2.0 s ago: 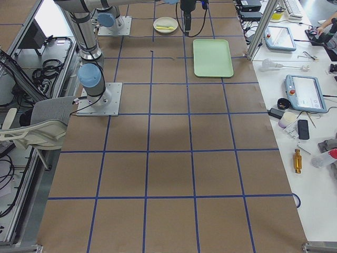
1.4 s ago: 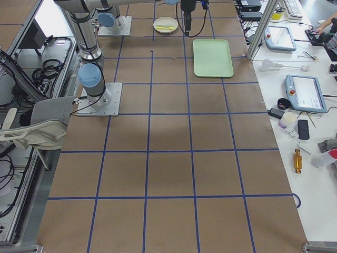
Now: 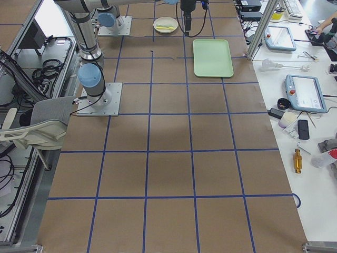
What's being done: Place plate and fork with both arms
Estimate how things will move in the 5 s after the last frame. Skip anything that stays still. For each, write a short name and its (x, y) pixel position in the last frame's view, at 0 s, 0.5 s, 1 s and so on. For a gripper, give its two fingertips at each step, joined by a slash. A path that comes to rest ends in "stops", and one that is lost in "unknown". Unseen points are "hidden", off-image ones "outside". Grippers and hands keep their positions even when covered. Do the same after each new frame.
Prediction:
white round plate: (165, 25) (165, 25) (165, 25) (165, 25) (165, 25) (165, 25) (165, 25) (166, 25) (167, 26) (174, 20) (190, 23)
yellow plastic fork: (165, 27) (165, 27) (165, 27) (165, 27) (165, 27) (165, 27) (165, 27) (165, 28) (167, 28) (175, 23) (190, 26)
pale green spoon: (164, 25) (164, 25) (164, 25) (164, 25) (164, 25) (164, 25) (164, 25) (164, 26) (165, 26) (173, 21) (188, 24)
robot's left gripper: outside outside outside (169, 1)/(170, 4) (167, 11)/(168, 13) (166, 17)/(166, 19) (164, 20)/(165, 21) (164, 21)/(164, 21) (165, 21)/(165, 21) (173, 14)/(173, 14) (189, 15)/(189, 15)

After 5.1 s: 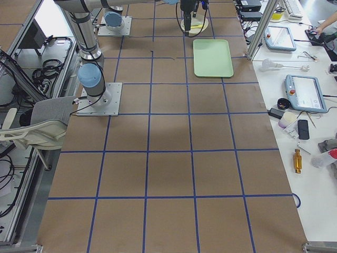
white round plate: (194, 24) (208, 38) (210, 46) (210, 53) (210, 56) stops
yellow plastic fork: (194, 27) (207, 42) (209, 49) (209, 56) (210, 59) stops
pale green spoon: (193, 25) (205, 39) (207, 47) (207, 53) (207, 56) stops
robot's left gripper: (193, 18)/(193, 18) (207, 31)/(207, 31) (210, 43)/(210, 43) (210, 46)/(210, 47) (209, 38)/(209, 40) (200, 13)/(200, 18) outside/(187, 1) outside outside stops
robot's right gripper: (186, 26)/(187, 36) (186, 26)/(187, 36) (186, 26)/(187, 36) (186, 26)/(187, 36) (186, 26)/(187, 36) (186, 26)/(187, 36) (194, 27)/(195, 37) (210, 37)/(212, 47) (214, 49)/(216, 58) (211, 55)/(212, 61) (208, 56)/(210, 62)

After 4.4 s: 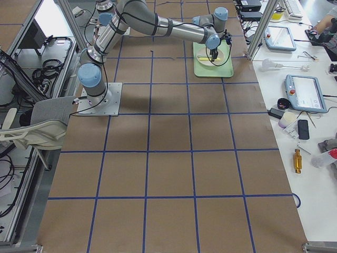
yellow plastic fork: (210, 59) (210, 59) (210, 59) (210, 59) (210, 59) (210, 58) (211, 57) (212, 56) (211, 63) (210, 71) (210, 72)
robot's right gripper: (211, 54)/(213, 61) (209, 56)/(210, 61) (207, 57)/(208, 62) (206, 58)/(208, 63) (206, 58)/(207, 63) (206, 57)/(207, 62) (205, 60)/(206, 62) (207, 57)/(207, 59) (210, 64)/(210, 66) (207, 70)/(207, 72) (206, 71)/(206, 73)

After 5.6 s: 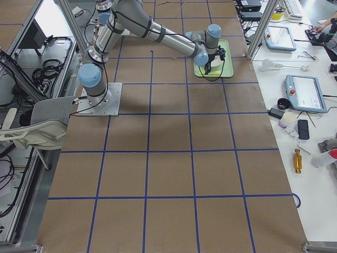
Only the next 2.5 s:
robot's right gripper: (206, 70)/(206, 74) (206, 60)/(207, 69) (201, 45)/(202, 55) (192, 34)/(194, 44) (188, 32)/(189, 42) (186, 32)/(188, 41)

